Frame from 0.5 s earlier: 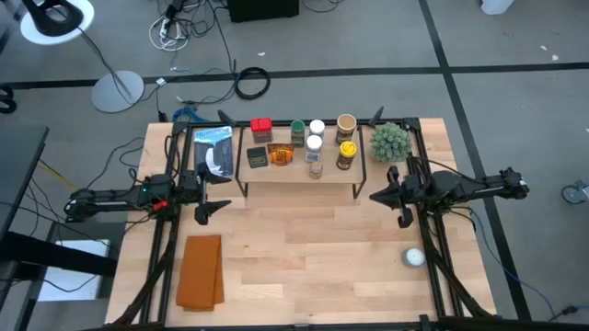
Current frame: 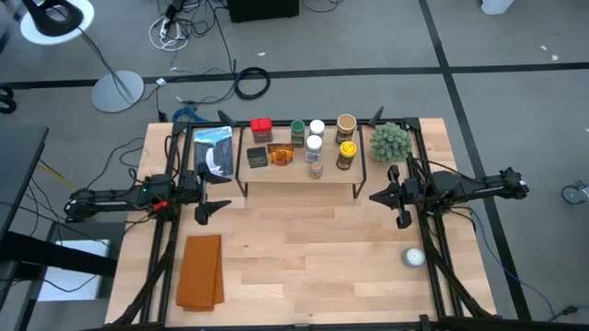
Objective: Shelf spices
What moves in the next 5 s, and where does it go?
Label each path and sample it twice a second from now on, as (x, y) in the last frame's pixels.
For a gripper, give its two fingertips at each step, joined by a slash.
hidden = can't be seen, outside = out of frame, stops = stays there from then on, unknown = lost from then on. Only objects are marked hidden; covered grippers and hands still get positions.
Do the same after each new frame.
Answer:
robot's right gripper: (369, 198)/(368, 197) (367, 195)/(367, 194) (367, 200)/(366, 189) (365, 211)/(363, 195) (363, 216)/(362, 201) stops

